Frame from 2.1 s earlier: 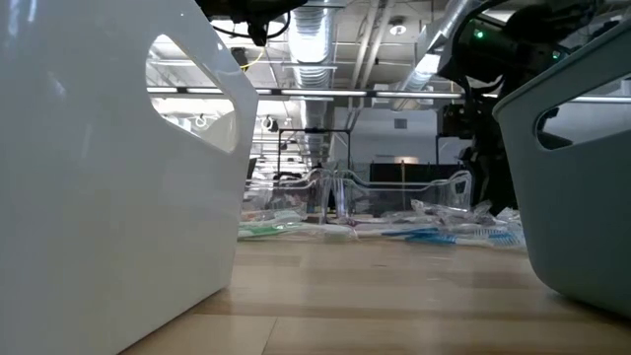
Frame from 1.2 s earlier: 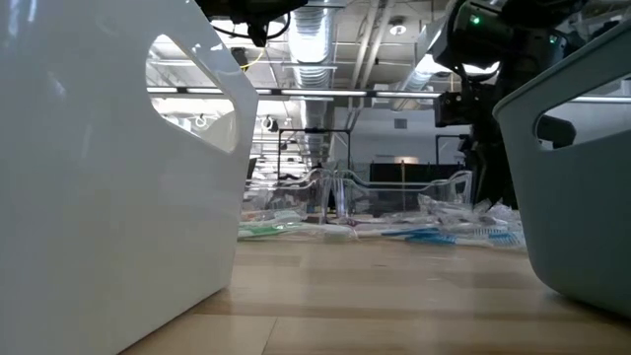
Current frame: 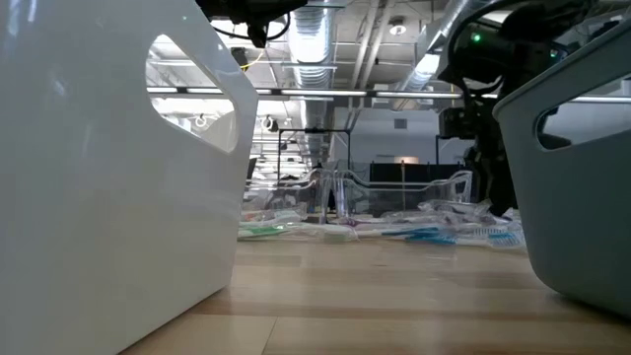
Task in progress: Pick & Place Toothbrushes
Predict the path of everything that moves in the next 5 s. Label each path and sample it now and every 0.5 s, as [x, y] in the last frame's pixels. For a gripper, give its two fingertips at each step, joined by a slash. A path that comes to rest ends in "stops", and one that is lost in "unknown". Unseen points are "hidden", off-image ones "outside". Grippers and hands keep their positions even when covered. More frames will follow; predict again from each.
wrapped purple toothbrush: [473, 209] [472, 208] [467, 191] [444, 147] [404, 135] [397, 168] [398, 194] [397, 209] [396, 215] stops
right gripper: [495, 217]/[488, 211] [495, 217]/[489, 212] [481, 200]/[477, 195] [445, 153]/[441, 150] [398, 137]/[395, 133] [393, 173]/[390, 170] [396, 199]/[393, 196] [396, 203]/[392, 199] [389, 159]/[385, 154] [381, 104]/[378, 100] [403, 75]/[400, 71]

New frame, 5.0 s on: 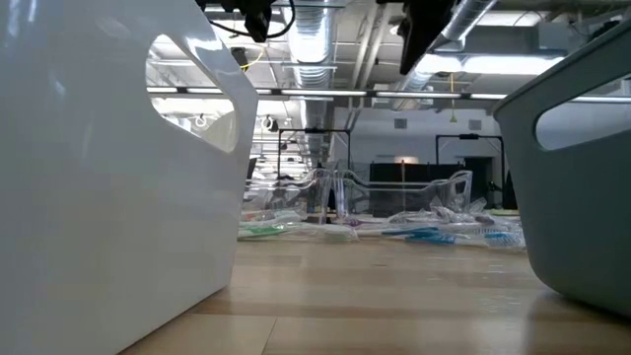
left gripper: [258, 41]/[263, 41] [258, 41]/[263, 41] [260, 34]/[265, 33] [261, 26]/[267, 25] [262, 18]/[268, 17] [239, 41]/[247, 37] [215, 96]/[228, 88] [229, 137]/[244, 130] [253, 173]/[267, 168] [273, 205]/[286, 200] [267, 243]/[278, 229]
right gripper: [403, 75]/[400, 71] [414, 70]/[411, 67] [400, 53]/[397, 49] [385, 36]/[383, 30] [371, 19]/[369, 12] [384, 41]/[381, 34] [390, 42]/[387, 34] [404, 32]/[402, 25] [422, 21]/[420, 14] [441, 14]/[439, 7] [442, 8]/[440, 3]

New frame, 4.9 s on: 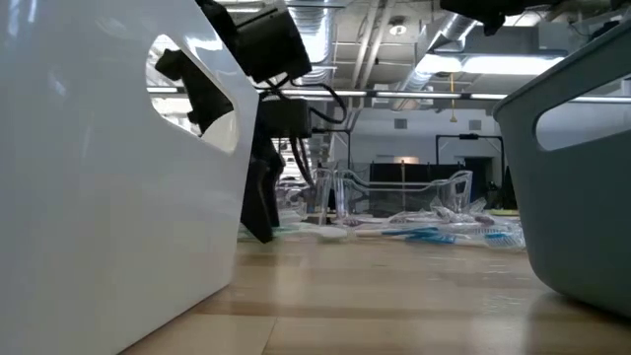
wrapped green toothbrush: [278, 232] [279, 233] [282, 165] [285, 105] [284, 102] [279, 135] [274, 169] [274, 169] [273, 169] [275, 168] [275, 175]
left gripper: [266, 243]/[278, 228] [269, 243]/[277, 234] [276, 173]/[282, 168] [283, 109]/[288, 106] [283, 105]/[287, 101] [278, 138]/[282, 135] [273, 172]/[277, 169] [272, 172]/[276, 169] [272, 171]/[275, 168] [274, 170]/[278, 167] [274, 177]/[278, 174]

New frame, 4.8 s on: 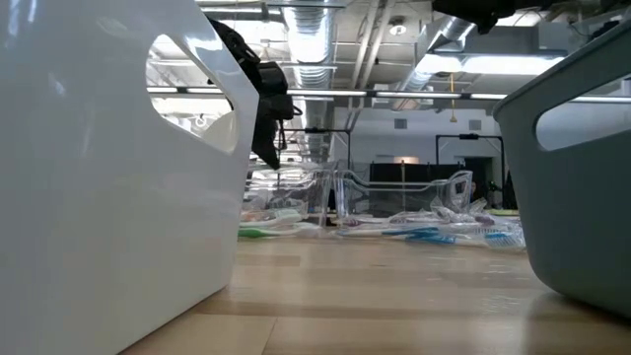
wrapped green toothbrush: [276, 167] [273, 185] [272, 196] [271, 201] [270, 211] stops
left gripper: [275, 170]/[279, 167] [273, 187]/[277, 184] [272, 197]/[276, 194] [272, 198]/[276, 194] [269, 201]/[273, 193] [272, 159]/[276, 154] [287, 111]/[292, 106] [309, 76]/[314, 69] [327, 48]/[331, 43] [345, 100]/[349, 92] [377, 167]/[382, 160]

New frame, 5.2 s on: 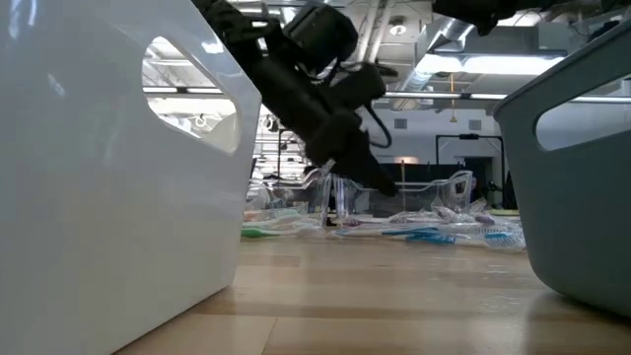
wrapped blue toothbrush: [418, 232] [418, 232] [417, 233] [418, 234] [411, 221] [393, 168] [393, 143] [393, 128] [379, 129] [326, 90] [251, 10]
left gripper: [392, 196]/[397, 190] [391, 228]/[397, 221] [391, 238]/[397, 231] [392, 244]/[398, 238] [384, 231]/[389, 225] [364, 177]/[369, 172] [366, 155]/[371, 150] [367, 142]/[373, 136] [350, 141]/[356, 135] [294, 101]/[302, 93] [198, 21]/[208, 14]

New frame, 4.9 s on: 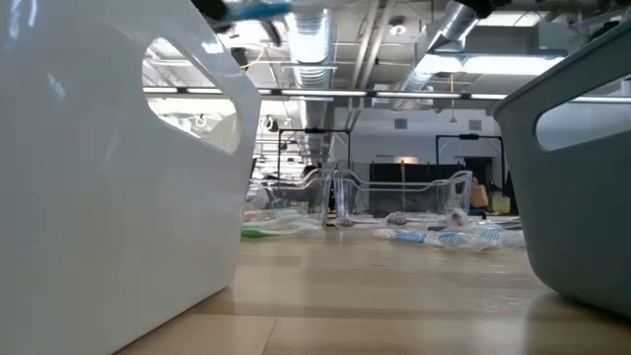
wrapped blue toothbrush: [251, 10] hidden [104, 44] [98, 68] [97, 96] [107, 130] [113, 148] stops
left gripper: [217, 22]/[227, 14] [122, 20]/[133, 15] [72, 46]/[84, 42] [67, 84]/[79, 78] [70, 103]/[84, 95] [61, 96]/[97, 93] outside outside outside outside outside
right gripper: outside outside outside outside outside outside outside [396, 1]/[400, 3] [397, 6]/[400, 12] [399, 12]/[399, 24] [399, 10]/[398, 24]

